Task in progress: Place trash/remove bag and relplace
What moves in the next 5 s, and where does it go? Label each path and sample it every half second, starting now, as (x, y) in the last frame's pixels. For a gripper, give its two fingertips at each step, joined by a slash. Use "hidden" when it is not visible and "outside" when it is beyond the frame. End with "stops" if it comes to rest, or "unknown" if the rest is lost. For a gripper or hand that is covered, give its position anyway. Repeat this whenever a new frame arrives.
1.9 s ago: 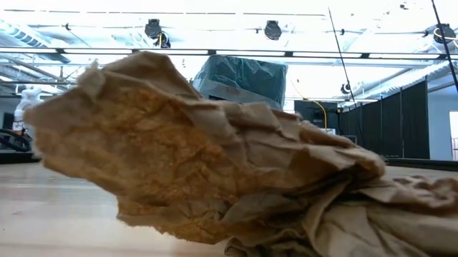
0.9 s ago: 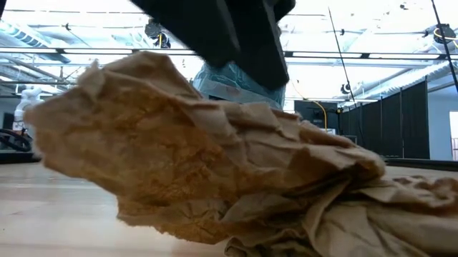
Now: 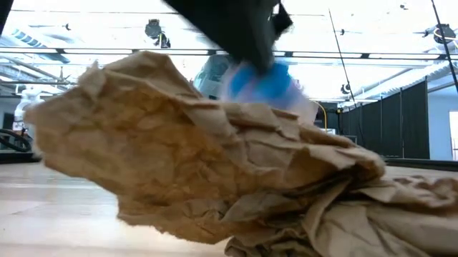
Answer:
crumpled brown paper: (236, 164) (236, 164) (236, 164) (236, 164) (236, 164) (236, 164) (236, 164) (236, 121) (235, 78) (235, 34) (219, 28)
blue and white wrapper: (266, 96) hidden (239, 51) hidden hidden hidden hidden hidden hidden hidden hidden
robot's left gripper: (268, 76)/(266, 75) outside (243, 32)/(244, 32) (233, 57)/(240, 53) (218, 45)/(226, 37) outside outside (77, 50)/(73, 25) (68, 66)/(62, 56) (101, 48)/(101, 44) (114, 24)/(113, 18)
robot's right gripper: outside outside outside outside outside outside outside/(345, 4) (456, 124)/(310, 156) (304, 224)/(300, 224) (248, 44)/(248, 45) (225, 23)/(225, 23)

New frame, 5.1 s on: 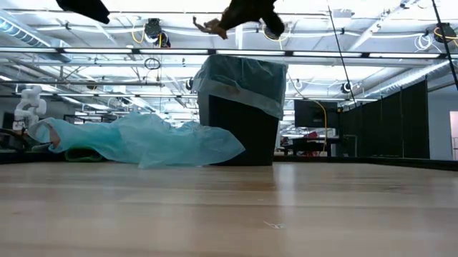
crumpled brown paper: (216, 27) (230, 51) hidden hidden hidden hidden hidden hidden hidden hidden hidden
robot's left gripper: (113, 25)/(113, 19) (111, 24)/(111, 16) (112, 24)/(113, 17) (115, 27)/(115, 20) (119, 34)/(119, 28) (126, 42)/(125, 39) (121, 43)/(115, 38) (119, 30)/(113, 21) (109, 51)/(106, 45) stops
robot's right gripper: (222, 27)/(222, 27) (236, 51)/(237, 53) (232, 53)/(242, 62) (225, 38)/(233, 49) (247, 16)/(252, 26) (254, 1)/(260, 14) outside/(258, 4) (235, 34)/(242, 43) (225, 63)/(229, 64) (231, 78)/(235, 76) (230, 93)/(233, 90)

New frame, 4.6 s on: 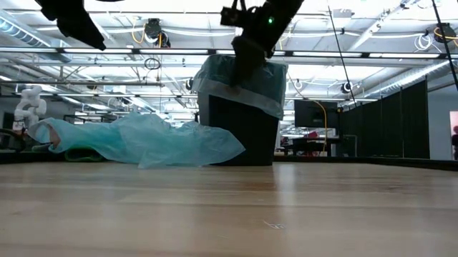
translucent blue bin liner: (240, 90) (240, 90) (240, 90) (240, 90) (240, 91) (238, 91) (238, 87) (241, 73) (241, 61) (242, 55) (244, 55)
robot's right gripper: (231, 82)/(235, 80) (230, 91)/(233, 89) (225, 83)/(227, 82) (229, 81)/(230, 80) (236, 92)/(238, 91) (239, 100)/(240, 99) (242, 84)/(242, 84) (253, 29)/(253, 29) (268, 1)/(268, 1) outside outside

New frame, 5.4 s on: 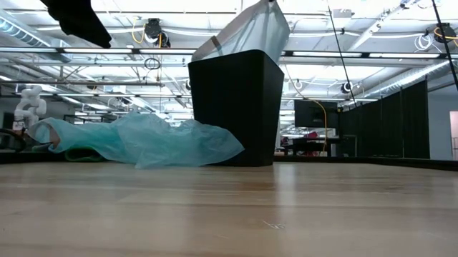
black trash bin: (236, 109) (236, 109) (236, 109) (236, 109) (241, 108) (264, 105) (275, 104) stops
translucent blue bin liner: (245, 58) (240, 54) (244, 46) (246, 52) (250, 52) (277, 52) (295, 51) (301, 51) stops
robot's left gripper: (113, 50)/(113, 44) (118, 50)/(119, 44) (148, 65)/(155, 61) (173, 89)/(179, 83) (190, 96)/(191, 86) (219, 67)/(216, 51) (240, 66)/(240, 43) (211, 47)/(211, 29) (206, 51)/(207, 37) (207, 45)/(208, 34) (207, 46)/(209, 35)
robot's right gripper: outside outside outside (266, 3)/(268, 4) outside/(263, 3) (266, 8)/(271, 13) outside (311, 2)/(316, 8) outside/(324, 2) outside outside

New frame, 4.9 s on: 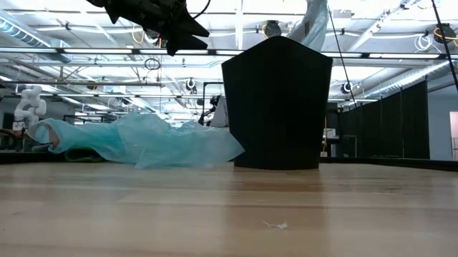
robot's left gripper: (207, 46)/(209, 35) (207, 46)/(209, 34) (212, 30)/(212, 25) (230, 56)/(233, 49) (236, 64)/(238, 62) (238, 60)/(238, 59) (237, 61)/(240, 58) (240, 72)/(242, 67) (245, 68)/(248, 63) (250, 64)/(252, 59) (248, 68)/(251, 64)

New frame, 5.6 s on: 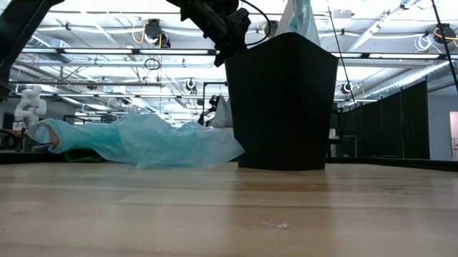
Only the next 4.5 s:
translucent blue bin liner: (293, 48) (284, 45) (276, 42) (272, 41) (271, 41) (271, 41) (271, 41) (271, 41) (273, 40) (275, 39)
robot's left gripper: (253, 63)/(253, 63) (245, 18)/(245, 18) (236, 27)/(236, 26) (222, 36)/(222, 35) (210, 45)/(210, 45) (199, 61)/(199, 60) (225, 59)/(226, 59) outside (194, 56)/(194, 56) (235, 49)/(235, 49)

